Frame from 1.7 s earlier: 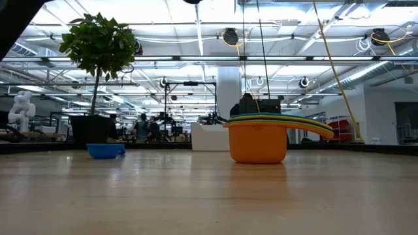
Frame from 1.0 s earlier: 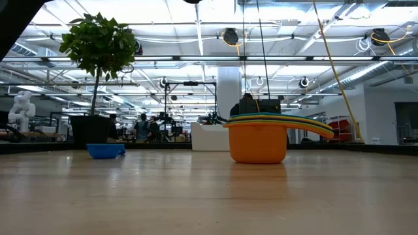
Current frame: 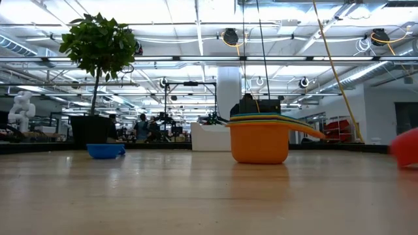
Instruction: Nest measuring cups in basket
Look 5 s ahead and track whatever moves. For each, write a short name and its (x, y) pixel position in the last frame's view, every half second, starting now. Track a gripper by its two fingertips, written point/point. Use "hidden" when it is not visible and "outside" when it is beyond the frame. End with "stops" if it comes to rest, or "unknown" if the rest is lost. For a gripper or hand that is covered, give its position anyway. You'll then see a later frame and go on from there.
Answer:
red measuring cup: (408, 148) hidden hidden hidden hidden hidden (404, 161) (377, 157) (377, 157) (377, 157) (371, 155)
robot's right gripper: outside outside outside outside outside outside outside outside outside/(380, 120) (401, 176)/(362, 148) (393, 173)/(367, 154)

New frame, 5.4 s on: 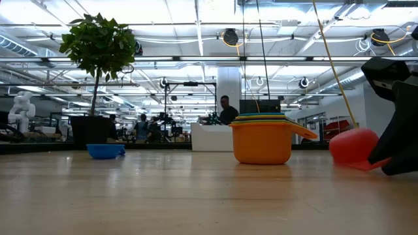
red measuring cup: (358, 149) (376, 70) hidden hidden hidden hidden hidden hidden hidden hidden hidden
robot's right gripper: (384, 175)/(376, 169) (389, 52)/(389, 52) outside outside outside outside outside outside outside outside outside

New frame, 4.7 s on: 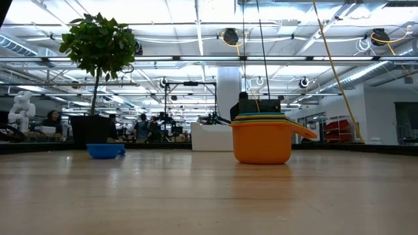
red measuring cup: hidden hidden hidden hidden hidden (414, 123) hidden hidden hidden (415, 162) (408, 148)
robot's right gripper: outside outside outside outside outside outside outside/(413, 14) outside outside outside outside

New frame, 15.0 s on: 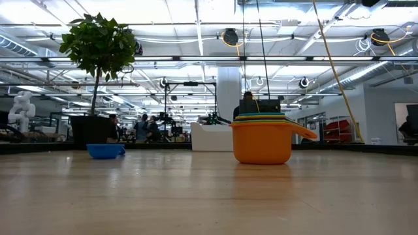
red measuring cup: hidden (295, 3) (299, 38) (282, 70) (271, 91) (268, 94) (265, 103) (265, 113) (264, 118) (264, 122) (264, 122)
robot's right gripper: outside outside (336, 17)/(336, 17) (306, 53)/(306, 53) (299, 64)/(299, 64) (295, 75)/(295, 75) (296, 92)/(295, 93) (293, 92)/(290, 110) (294, 81)/(286, 110) (294, 42)/(281, 67) (308, 25)/(291, 52)

